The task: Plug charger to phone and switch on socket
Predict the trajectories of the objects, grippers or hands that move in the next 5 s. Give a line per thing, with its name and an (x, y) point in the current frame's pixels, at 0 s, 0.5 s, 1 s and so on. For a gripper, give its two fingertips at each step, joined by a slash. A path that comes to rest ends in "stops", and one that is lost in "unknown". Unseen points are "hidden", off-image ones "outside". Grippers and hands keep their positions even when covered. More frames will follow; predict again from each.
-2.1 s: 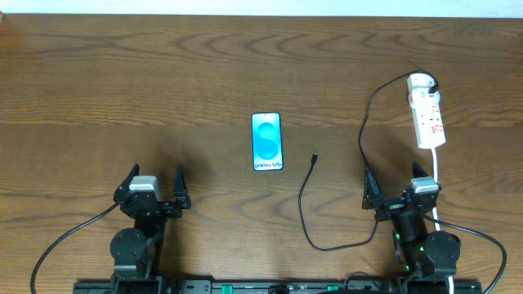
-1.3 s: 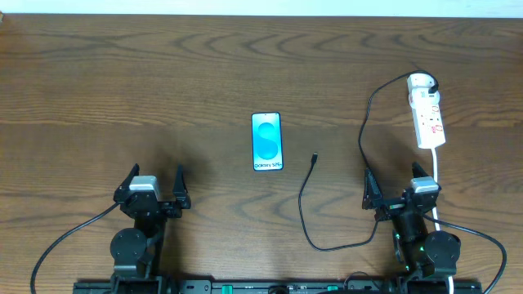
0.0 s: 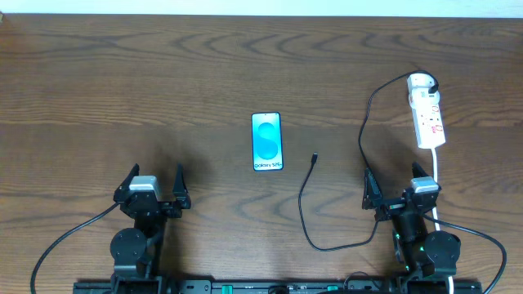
robot's left gripper: (139, 168)/(179, 167) (139, 168)/(179, 167) (139, 168)/(179, 167) (139, 168)/(179, 167) (139, 168)/(179, 167) (151, 164)/(191, 169) (154, 159)/(195, 169) (162, 149)/(201, 158) (191, 133)/(223, 138) (211, 124)/(252, 127) (251, 111)/(287, 117)
robot's right gripper: (367, 170)/(411, 163) (367, 168)/(411, 161) (360, 181)/(389, 157) (362, 170)/(389, 164) (371, 166)/(404, 167) (375, 163)/(418, 161) (372, 169)/(418, 163) stops

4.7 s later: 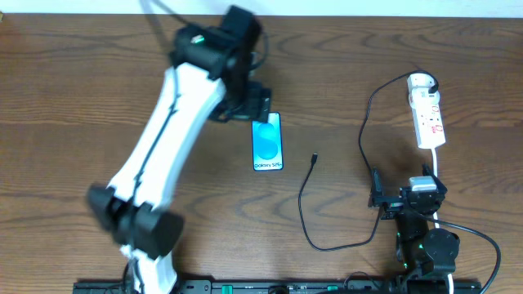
robot's left gripper: (222, 112)/(262, 117) (251, 118)/(286, 122) (251, 128)/(284, 129) (253, 126)/(286, 126) (252, 132)/(284, 130) (251, 135)/(283, 134) (250, 139)/(282, 135) (251, 139)/(282, 137) stops

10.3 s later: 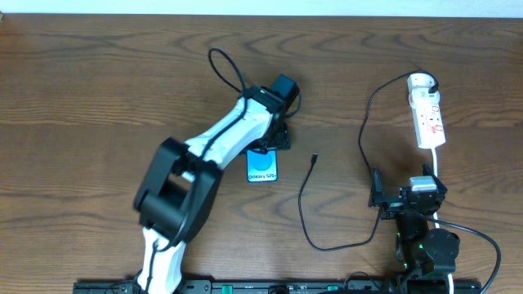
robot's left gripper: (248, 147)/(278, 144) (244, 135)/(282, 131) (245, 146)/(280, 143) (247, 146)/(278, 143) (247, 148)/(275, 146) (250, 154)/(278, 151) (258, 140)/(288, 136) (245, 141)/(278, 138) (245, 144)/(278, 130) (245, 150)/(275, 135) (248, 149)/(272, 137)

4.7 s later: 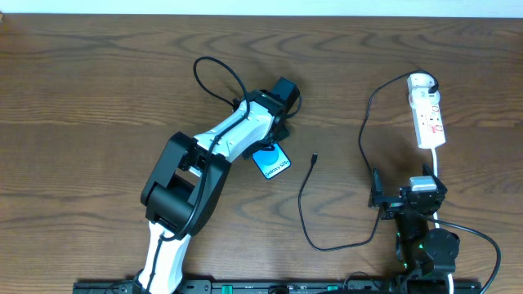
blue-screen Galaxy smartphone: (264, 148) (265, 153) (266, 155) (266, 155) (266, 156) (266, 157) stops
robot's left gripper: (247, 149)/(273, 136) (248, 151)/(273, 139) (261, 155)/(290, 147) (256, 149)/(286, 145) (246, 148)/(279, 145) (246, 151)/(281, 147) (250, 152)/(283, 149) (249, 155)/(281, 151) (251, 156)/(280, 152) (249, 159)/(278, 156) (248, 161)/(276, 158)

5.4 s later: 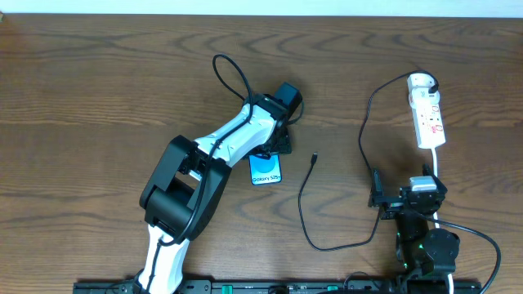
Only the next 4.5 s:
robot's left gripper: (250, 152)/(278, 149) (249, 152)/(277, 149) (251, 148)/(279, 145) (252, 144)/(281, 141) (248, 146)/(283, 143) (251, 148)/(282, 144) (253, 147)/(280, 145) (255, 151)/(281, 148) (260, 162)/(287, 156) (260, 156)/(286, 149)

